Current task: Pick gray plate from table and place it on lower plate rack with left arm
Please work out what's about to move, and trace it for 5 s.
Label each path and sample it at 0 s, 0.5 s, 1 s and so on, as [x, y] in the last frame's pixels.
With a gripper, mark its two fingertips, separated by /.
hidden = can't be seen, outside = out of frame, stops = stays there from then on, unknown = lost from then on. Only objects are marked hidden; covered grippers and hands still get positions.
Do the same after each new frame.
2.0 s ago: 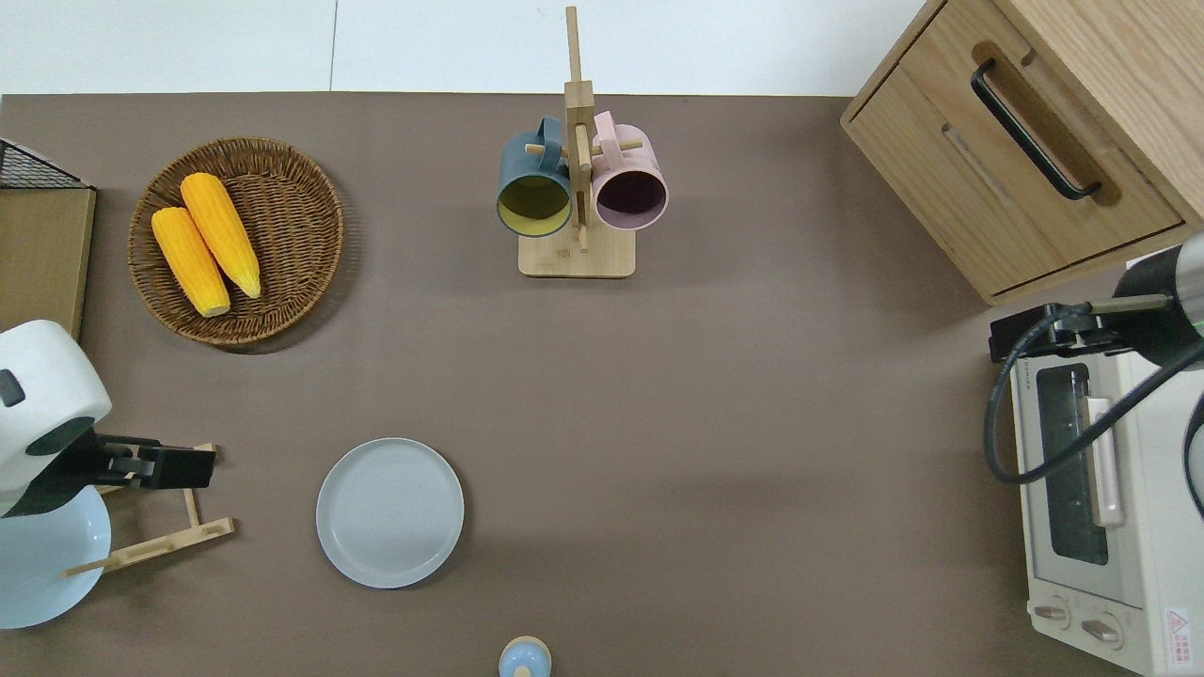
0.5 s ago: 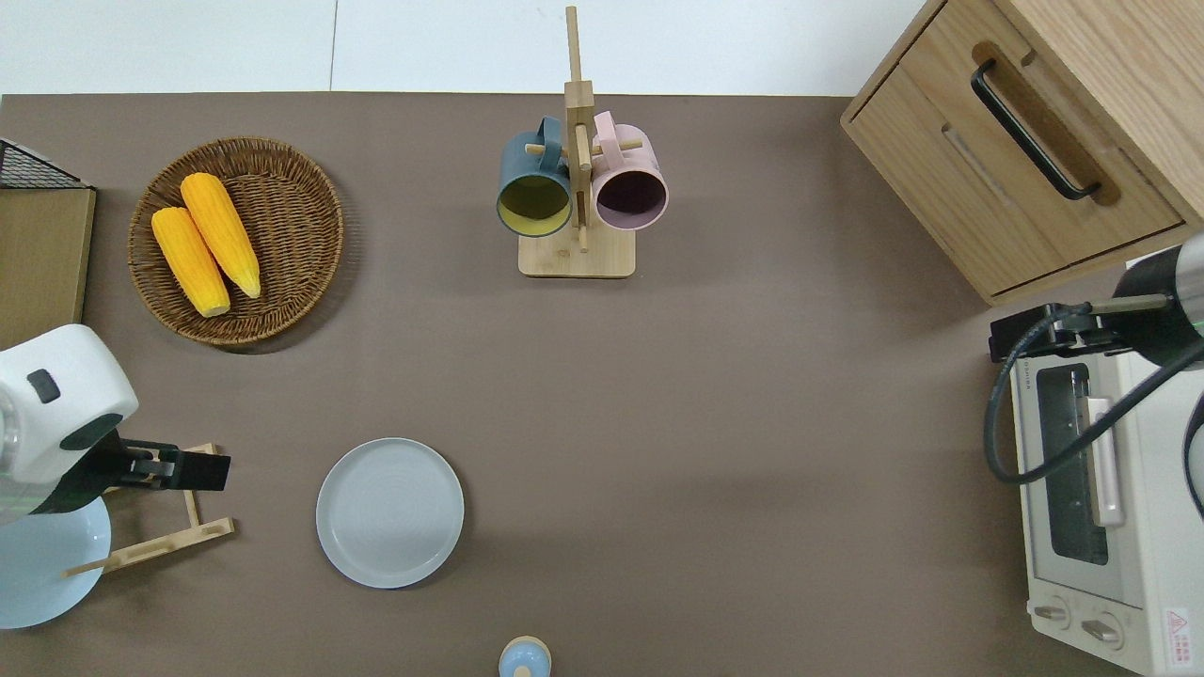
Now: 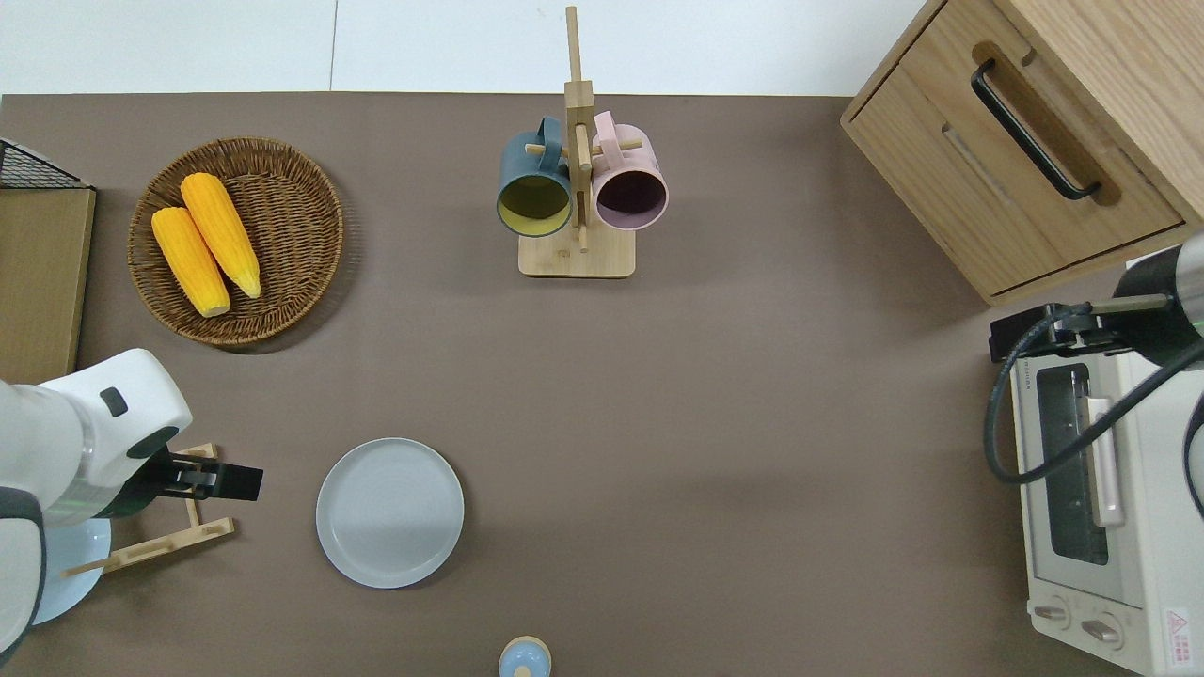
robot's left gripper: [248, 484]/[158, 474] [276, 486]/[193, 478] [310, 500]/[235, 492] [340, 515]/[269, 505] [357, 507]/[290, 497] [367, 503]/[301, 492] [364, 502]/[314, 493] [343, 496]/[336, 495] [343, 496]/[336, 495] [328, 505]/[322, 504] [301, 516]/[296, 515]

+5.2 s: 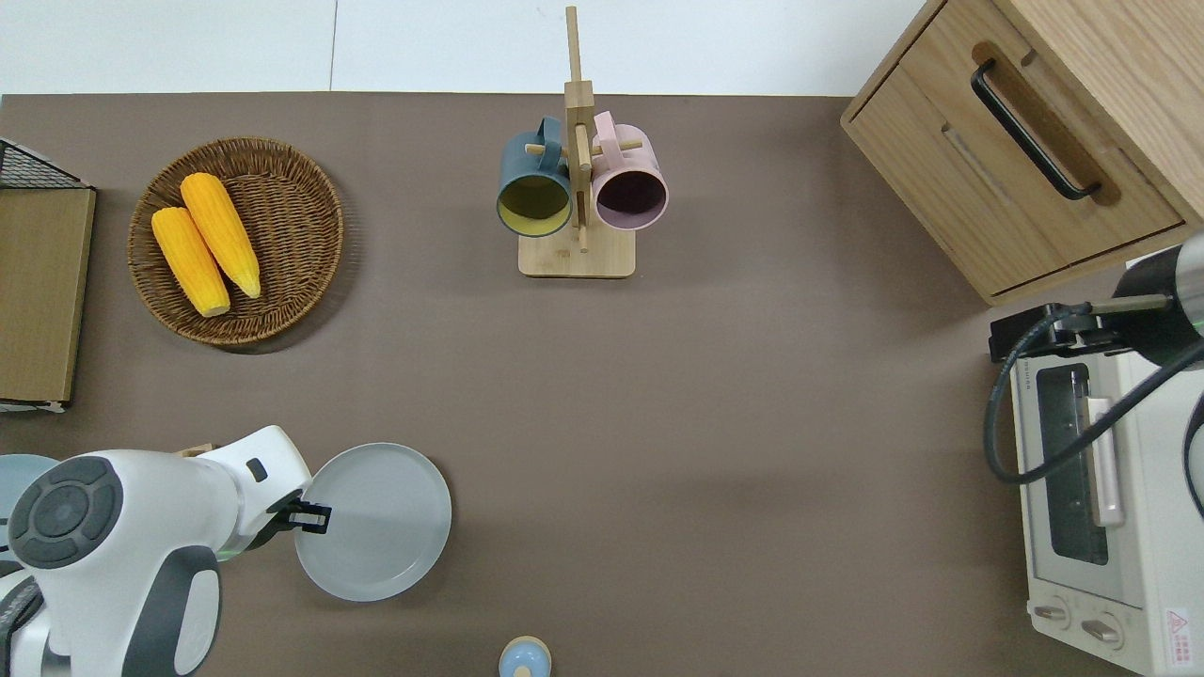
gray plate: [373, 521] [303, 542] [246, 549] [161, 550] [86, 544] [78, 534] [94, 524] [107, 516] [117, 510] [134, 510] [144, 505]
robot's left gripper: [285, 523]/[281, 523] [221, 532]/[216, 532] [150, 543]/[144, 543] [64, 548]/[57, 548] outside outside [11, 562]/[4, 565] [34, 549]/[27, 551] [43, 542]/[37, 545] [66, 542]/[60, 544] [88, 536]/[82, 538]

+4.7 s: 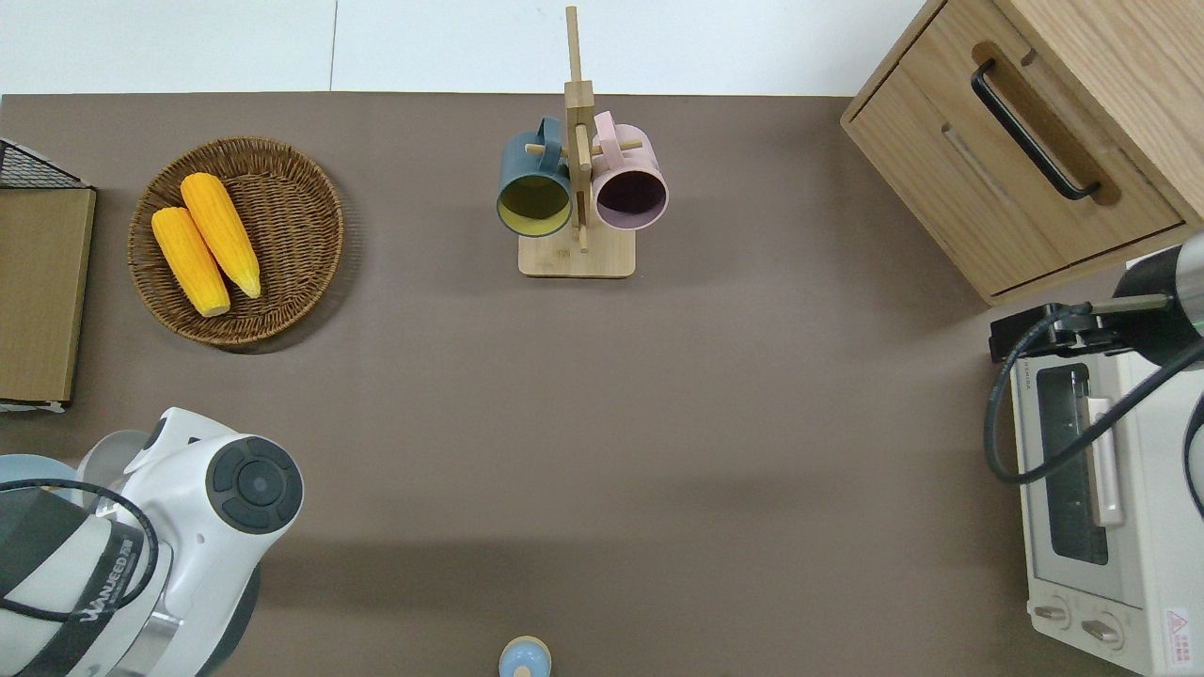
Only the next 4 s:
robot's left gripper: [82, 540]/[76, 543] [89, 531]/[79, 536] [125, 513]/[43, 546] [151, 489]/[53, 527] [219, 489]/[114, 531] [308, 493]/[201, 530] [375, 504]/[267, 523] [322, 480]/[215, 476] [262, 461]/[155, 454]

